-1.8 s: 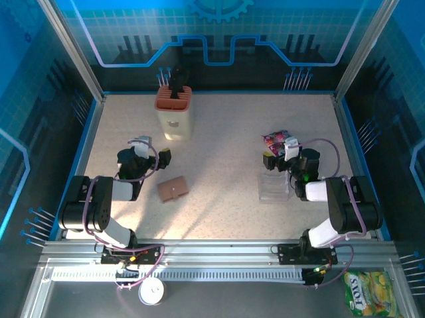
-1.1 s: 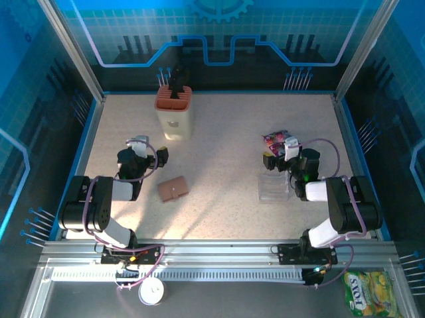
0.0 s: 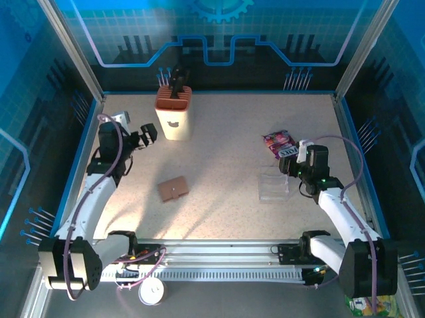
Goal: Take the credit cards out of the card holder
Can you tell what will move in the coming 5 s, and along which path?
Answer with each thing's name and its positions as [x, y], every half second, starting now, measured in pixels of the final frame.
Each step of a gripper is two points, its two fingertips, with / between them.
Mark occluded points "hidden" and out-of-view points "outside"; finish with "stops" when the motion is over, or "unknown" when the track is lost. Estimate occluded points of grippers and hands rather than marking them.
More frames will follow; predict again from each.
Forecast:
clear plastic tray: [274, 184] [274, 184] [274, 184] [273, 184] [271, 181] [259, 170] [242, 149] [235, 143] stops
robot's left gripper: [129, 134]/[151, 128] [136, 140]/[157, 134] [134, 140]/[155, 134] [136, 141]/[157, 135] [135, 141]/[157, 135] [135, 141]/[156, 135] [134, 143]/[155, 136] [133, 150]/[154, 142] [133, 151]/[154, 143] [132, 151]/[154, 143] [134, 154]/[154, 145]
robot's right gripper: [283, 160]/[298, 161] [287, 170]/[293, 171] [285, 172]/[290, 173] [285, 173]/[288, 173] [284, 172]/[285, 172] [271, 159]/[271, 159] [251, 135]/[251, 135] [245, 133]/[245, 133] [244, 133]/[245, 133] stops

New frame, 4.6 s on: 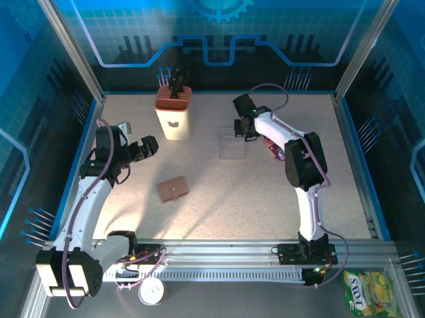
brown leather card holder: [173, 189] [173, 189] [173, 189] [173, 189] [173, 189] [174, 190] [177, 191] [180, 192] [182, 192] [194, 187] [209, 185]
robot's left gripper: [132, 151]/[154, 143] [134, 155]/[154, 145] [153, 166]/[172, 156] [163, 177]/[182, 168] [162, 183]/[181, 174] [165, 188]/[185, 180] [169, 196]/[190, 189] [170, 191]/[193, 188] [172, 194]/[193, 193] [181, 188]/[200, 187] [203, 186]/[222, 186]
robot's right gripper: [243, 133]/[245, 133] [241, 131]/[245, 131] [239, 133]/[247, 133] [234, 143]/[243, 143] [232, 142]/[243, 143] [231, 142]/[242, 143] [229, 142]/[241, 143] [230, 141]/[241, 142] [233, 142]/[245, 143] [236, 142]/[247, 144] [246, 143]/[258, 145]

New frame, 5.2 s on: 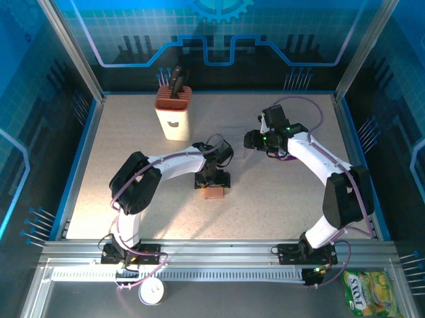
robot's left gripper: [205, 188]/[224, 188] [205, 190]/[225, 189] [200, 182]/[218, 179] [184, 179]/[200, 173] [182, 177]/[197, 170] [180, 178]/[194, 171] [180, 175]/[196, 168] [188, 175]/[200, 168] [192, 179]/[204, 172] [195, 176]/[207, 169] [195, 176]/[208, 169]
robot's right gripper: [247, 143]/[259, 145] [245, 144]/[257, 146] [233, 154]/[245, 154] [216, 177]/[226, 177] [211, 185]/[221, 184] [213, 186]/[221, 185] [215, 187]/[222, 186] [219, 186]/[222, 186] [221, 185]/[222, 185] [229, 183]/[232, 183] [230, 186]/[234, 186]

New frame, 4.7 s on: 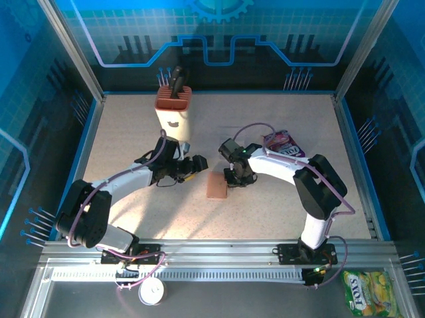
brown leather card holder: [217, 185] [217, 185] [217, 185] [219, 182] [220, 179] [214, 178] [213, 180] [222, 182] stops
robot's left gripper: [195, 175]/[208, 167] [194, 176]/[207, 169] [195, 177]/[208, 170] [195, 178]/[208, 171] [198, 177]/[207, 172] [198, 177]/[207, 172] [198, 176]/[206, 171] [202, 181]/[207, 178] [204, 182]/[206, 181] stops
robot's right gripper: [232, 185]/[236, 185] [228, 186]/[232, 186] [230, 186]/[232, 187] [232, 182]/[233, 182] [231, 177]/[232, 177] [223, 171]/[224, 171] [222, 173]/[223, 172] [243, 177]/[244, 177] [249, 182]/[250, 182] [246, 181]/[247, 181] [246, 185]/[247, 185]

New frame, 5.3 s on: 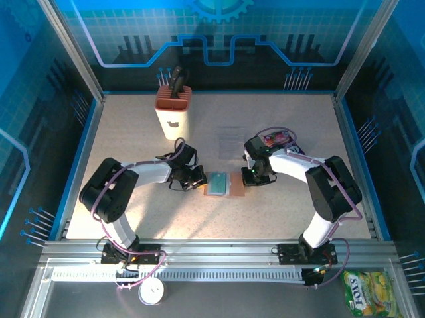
robot's right gripper: [246, 185]/[247, 185] [249, 183]/[250, 183] [250, 182]/[253, 182] [255, 182]/[264, 182] [259, 184]/[269, 184] [245, 171]/[254, 171] [228, 171]/[237, 169] [238, 180]/[251, 179] [240, 184]/[252, 183] stops

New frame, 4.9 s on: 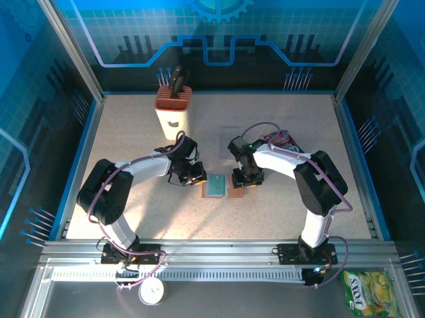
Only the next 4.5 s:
robot's left gripper: [203, 181]/[205, 181] [204, 180]/[206, 179] [204, 180]/[206, 179] [206, 181]/[207, 180] [210, 187]/[211, 187] [208, 189]/[208, 189] stops
robot's right gripper: [239, 187]/[251, 185] [239, 184]/[249, 183] [238, 182]/[244, 181] [237, 179]/[243, 179] [228, 173]/[234, 174] [228, 183]/[234, 183] [222, 179]/[228, 180] [216, 180]/[221, 182] [216, 183]/[220, 184] [218, 184]/[222, 186]

